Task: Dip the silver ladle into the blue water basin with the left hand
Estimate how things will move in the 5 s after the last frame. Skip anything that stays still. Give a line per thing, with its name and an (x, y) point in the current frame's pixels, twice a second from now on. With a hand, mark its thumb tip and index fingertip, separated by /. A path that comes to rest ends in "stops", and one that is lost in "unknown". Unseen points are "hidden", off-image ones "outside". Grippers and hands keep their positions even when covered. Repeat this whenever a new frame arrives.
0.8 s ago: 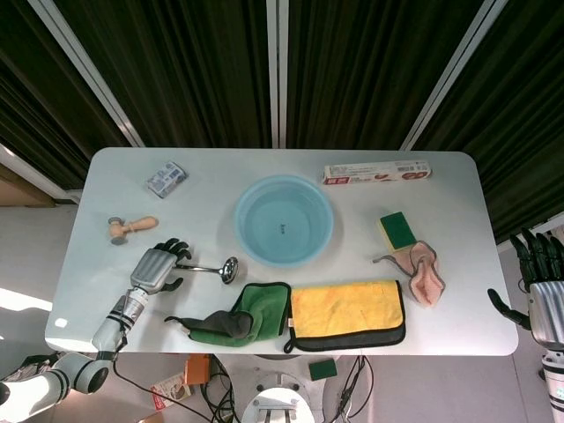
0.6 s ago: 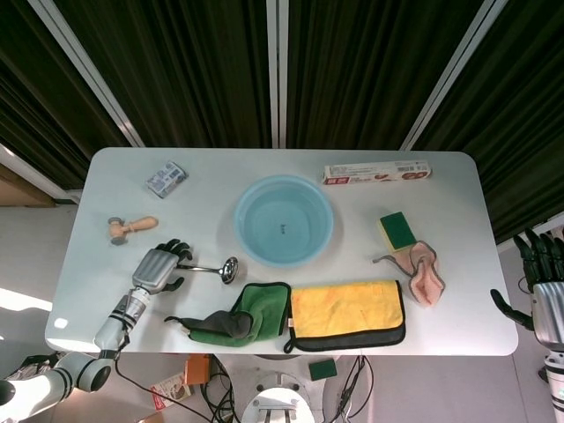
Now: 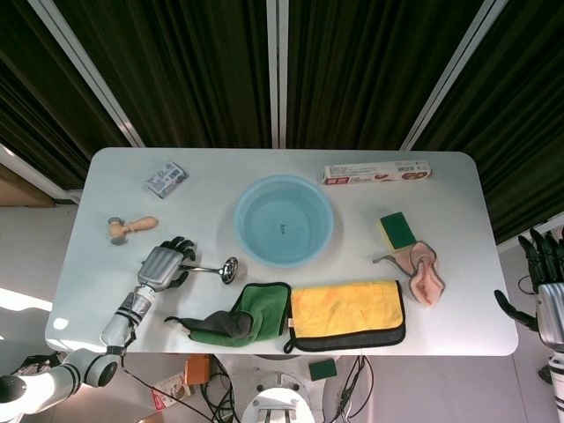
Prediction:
silver ladle: (193, 268) (191, 271) (193, 268) (192, 262) (191, 239) (225, 219) (250, 207) (251, 206) (251, 212) (246, 215) (246, 214)
left robot hand: (187, 272)/(194, 259) (187, 270)/(189, 263) (188, 269)/(190, 263) (185, 265)/(188, 258) (186, 241)/(188, 235) (218, 219)/(220, 213) (242, 206)/(245, 200) (244, 206)/(247, 199) (244, 210)/(248, 203) stops
right robot hand: (496, 292)/(520, 237) (493, 292)/(516, 236) (494, 292)/(516, 236) (492, 292)/(514, 237) (494, 292)/(515, 236) (496, 289)/(520, 234) (502, 286)/(528, 232) (506, 284)/(533, 231) (501, 283)/(527, 230) (503, 283)/(530, 229) (505, 282)/(532, 229)

